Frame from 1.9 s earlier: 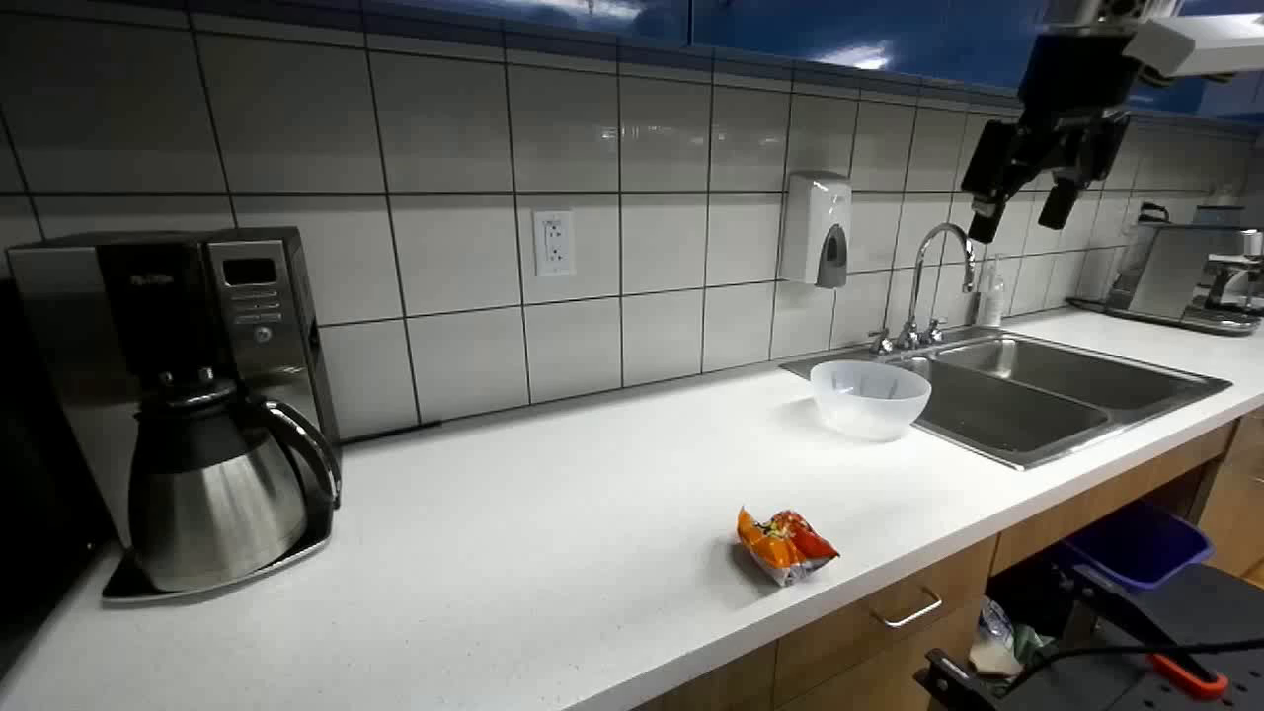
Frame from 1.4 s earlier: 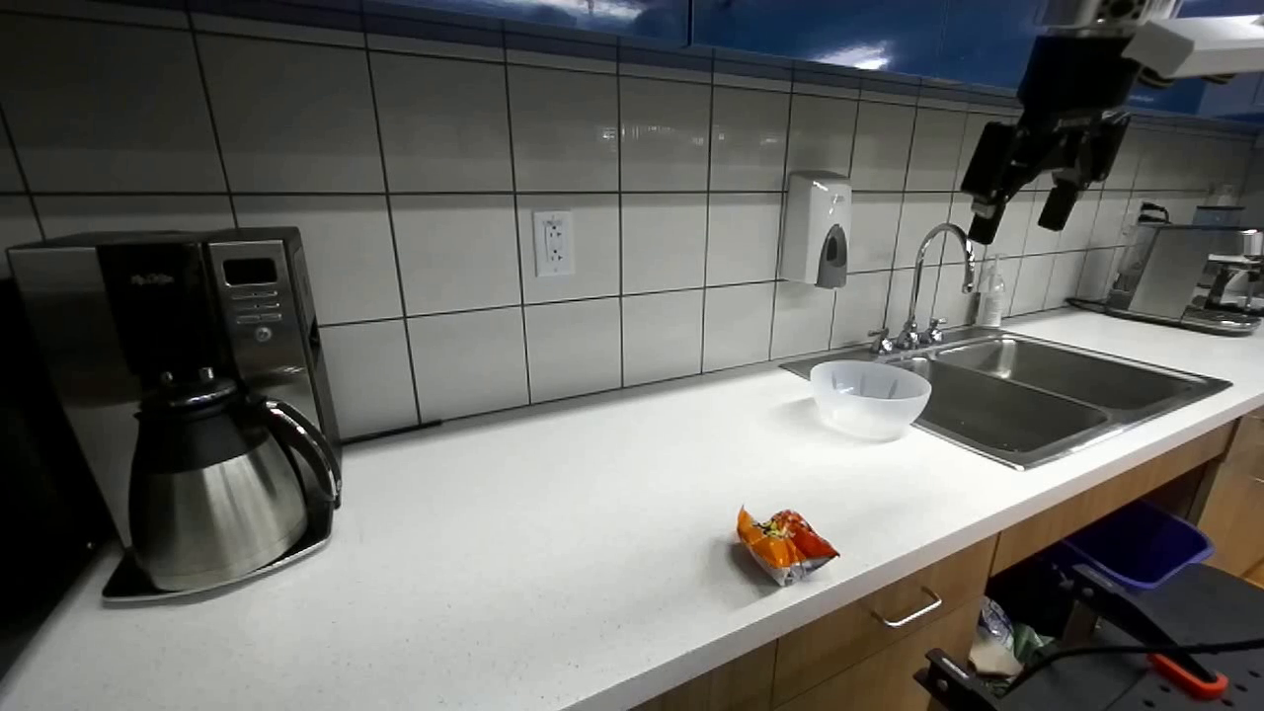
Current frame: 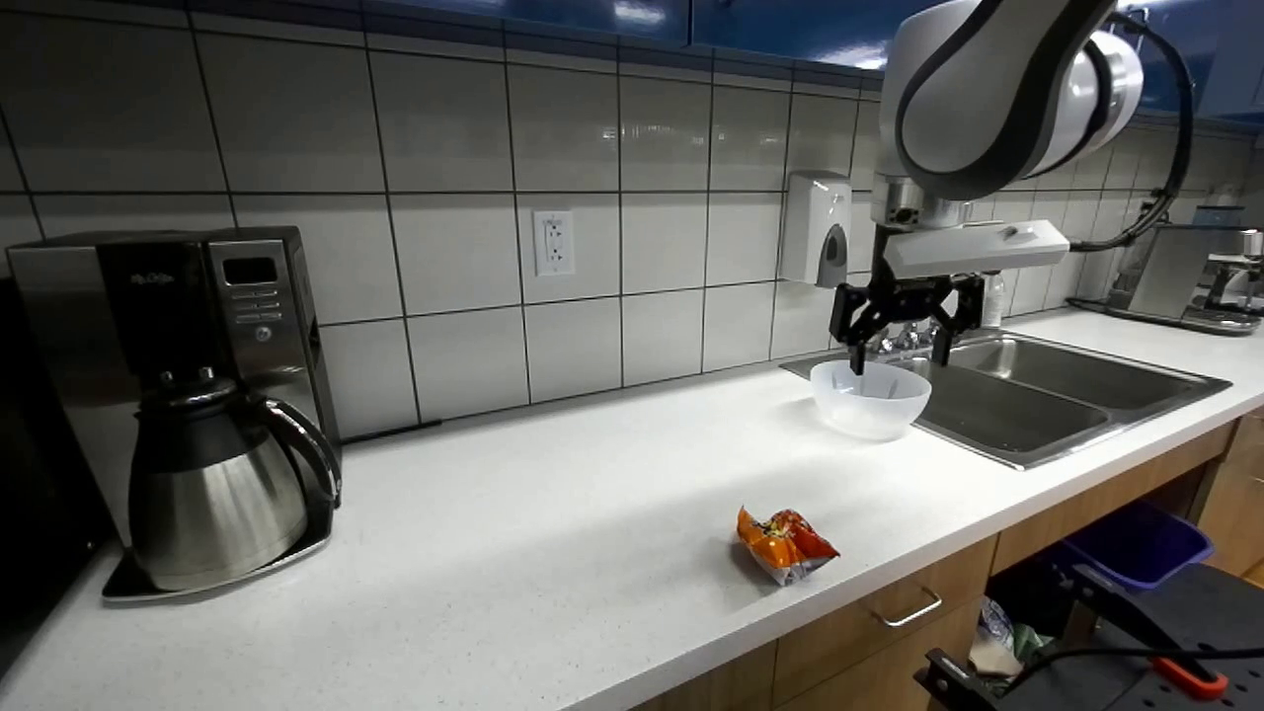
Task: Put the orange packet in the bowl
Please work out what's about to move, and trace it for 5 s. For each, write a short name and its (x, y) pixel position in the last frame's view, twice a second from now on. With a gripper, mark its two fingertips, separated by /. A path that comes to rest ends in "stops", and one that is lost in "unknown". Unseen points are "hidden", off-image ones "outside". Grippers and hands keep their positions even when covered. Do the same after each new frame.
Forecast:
gripper: (934, 362)/(860, 372) (900, 402)/(821, 408) (874, 438)/(794, 441) (852, 458)/(774, 461) (840, 478)/(764, 480) (827, 500)/(753, 498) (817, 521)/(745, 516) (813, 525)/(742, 518) (813, 525)/(742, 518) (816, 529)/(744, 522) (818, 538)/(744, 532)

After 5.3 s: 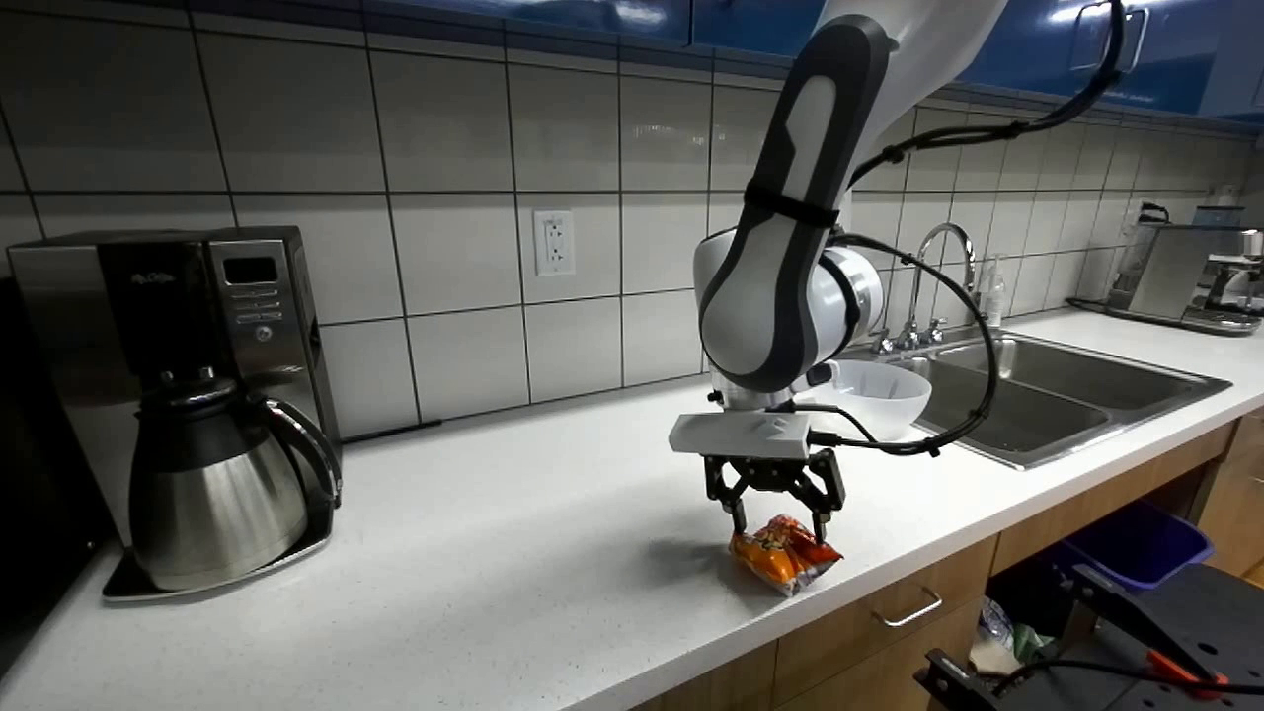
orange snack packet: (786, 555) (783, 555) (780, 555) (778, 549) (778, 511) (806, 447) (831, 421) (851, 396) (863, 377) (872, 364) (881, 380)
gripper: (818, 538)/(743, 532) (811, 541)/(750, 535) (783, 534)/(766, 532) (774, 531)/(773, 531) (775, 493)/(774, 493) (805, 429)/(804, 429) (832, 403)/(832, 403) (854, 382)/(854, 382) (861, 359)/(861, 359) (874, 354)/(874, 354) (888, 368)/(887, 368)

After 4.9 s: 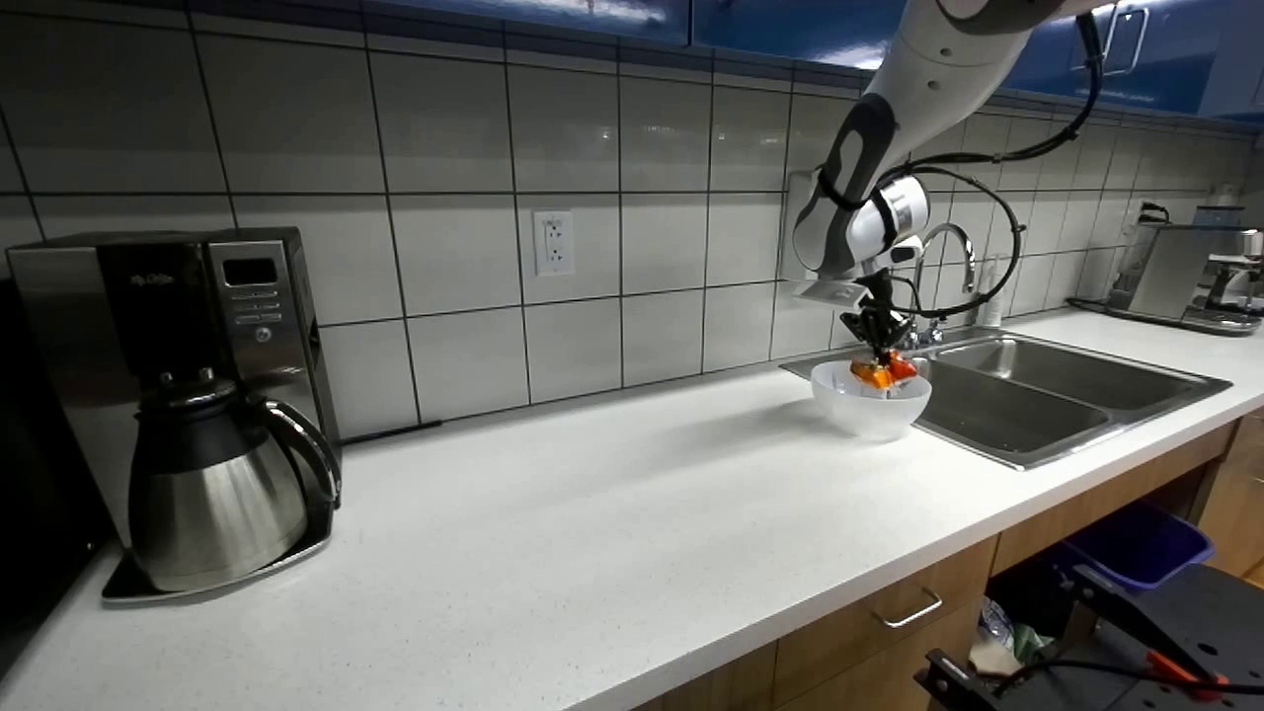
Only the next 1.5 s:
orange snack packet: (883, 371) (875, 403) stops
gripper: (886, 362)/(885, 362) (893, 371)/(884, 369) (890, 369)/(853, 360) (873, 389)/(816, 382)

